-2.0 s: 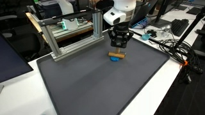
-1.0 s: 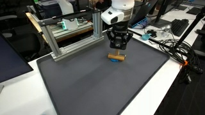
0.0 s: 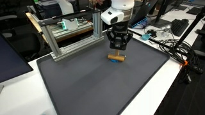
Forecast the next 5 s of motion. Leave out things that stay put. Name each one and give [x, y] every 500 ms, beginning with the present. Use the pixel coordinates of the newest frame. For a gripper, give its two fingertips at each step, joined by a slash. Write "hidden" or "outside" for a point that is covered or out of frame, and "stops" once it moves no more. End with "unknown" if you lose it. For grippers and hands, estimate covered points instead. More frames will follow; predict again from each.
wooden hand roller: [117, 56] [117, 56] [117, 56] [116, 57] [116, 58] [116, 61] [115, 61] [113, 55] [115, 53] stops
gripper: [114, 46]/[121, 47] [114, 46]/[121, 47] [114, 46]/[121, 47] [114, 47]/[121, 48] [114, 47]/[121, 48] [114, 50]/[121, 51] [112, 51]/[119, 51] [110, 44]/[118, 43] [113, 40]/[120, 38] [115, 39]/[120, 37] [115, 41]/[119, 38]

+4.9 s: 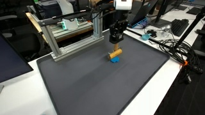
wooden hand roller: [116, 52] [116, 54] [117, 56] stops
gripper: [115, 40]/[120, 38] [116, 43]/[121, 41] [117, 44]/[121, 42] [117, 44]/[121, 42] [117, 45]/[121, 42] stops

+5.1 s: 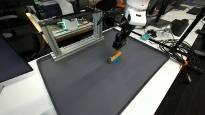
wooden hand roller: [116, 56] [115, 55] [114, 55] [114, 55] [114, 55] [114, 55] [114, 55] [115, 56] [116, 57] [121, 59] [123, 60]
gripper: [117, 46]/[121, 43] [117, 46]/[121, 43] [117, 46]/[121, 43] [116, 46]/[120, 43] [116, 46]/[120, 43] [117, 46]/[121, 43] [117, 46]/[121, 43] [117, 47]/[121, 44] [118, 47]/[122, 44] [123, 50]/[127, 47] [123, 50]/[128, 47]

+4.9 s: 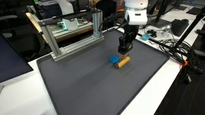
wooden hand roller: [123, 60] [120, 56] [118, 52] [117, 52] [116, 53] [116, 54] stops
gripper: [124, 50]/[128, 47] [118, 47]/[124, 45] [114, 41]/[122, 40] [114, 41]/[121, 41] [113, 43]/[120, 43] [113, 44]/[119, 45] [113, 45]/[120, 45] [114, 45]/[121, 46] [115, 46]/[122, 47] [115, 46]/[122, 47] [114, 47]/[121, 48]

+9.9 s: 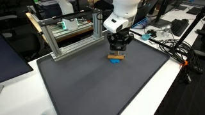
wooden hand roller: [116, 56] [117, 60] [117, 64] [115, 63] [112, 62] [113, 58] [115, 51] [116, 50] [116, 52] stops
gripper: [114, 48]/[121, 48] [114, 48]/[121, 48] [114, 54]/[122, 54] [114, 58]/[122, 58] [110, 54]/[118, 54] [110, 43]/[117, 42] [113, 36]/[120, 36] [114, 37]/[120, 37] [114, 40]/[121, 40] [114, 42]/[120, 42] [114, 42]/[121, 42]

